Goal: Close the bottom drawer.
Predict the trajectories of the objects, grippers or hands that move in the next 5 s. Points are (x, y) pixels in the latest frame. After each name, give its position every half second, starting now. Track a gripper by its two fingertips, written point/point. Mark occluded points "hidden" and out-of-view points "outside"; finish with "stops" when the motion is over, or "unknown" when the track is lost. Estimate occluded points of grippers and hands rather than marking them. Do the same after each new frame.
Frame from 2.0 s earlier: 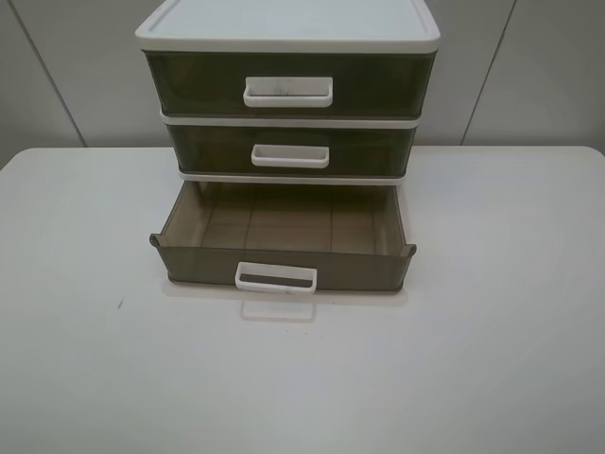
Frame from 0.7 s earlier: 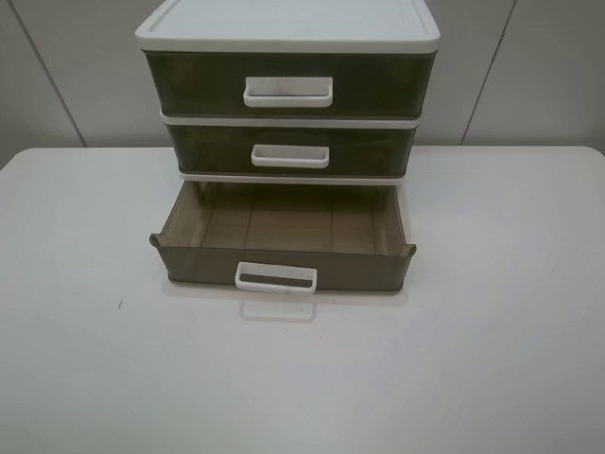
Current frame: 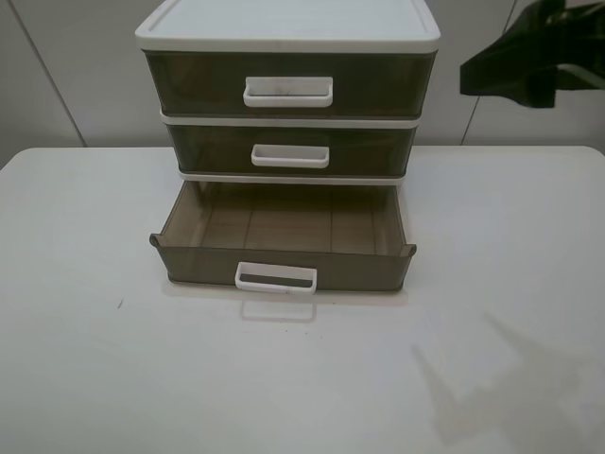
translucent olive drawer with white handle: (285, 234) (285, 234) (285, 234) (285, 234) (285, 234) (285, 234) (285, 233) (285, 233) (284, 227) (284, 221) (287, 214)
black robot gripper: (460, 80)/(506, 76) (326, 229)/(382, 209) (329, 264)/(373, 242) (308, 246)/(321, 239) (292, 251)/(303, 245) (276, 256)/(286, 251) (264, 259)/(274, 255) (267, 258)/(275, 254) (281, 253)/(290, 250) (296, 246)/(305, 242) (314, 237)/(322, 234)

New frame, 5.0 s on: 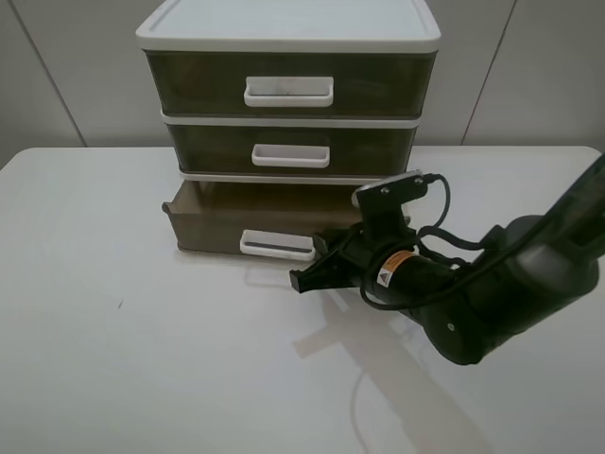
translucent olive drawer with white handle: (287, 214) (292, 208) (292, 208) (292, 208) (292, 206) (292, 199) (291, 194) stops
black robot gripper: (314, 237)/(322, 234) (336, 228)/(344, 226) (291, 225)/(300, 222) (284, 219)/(292, 216) (276, 214)/(285, 211) (275, 205)/(283, 202) (276, 198)/(284, 195) (295, 211)/(304, 205) (327, 235)/(338, 226) outside outside

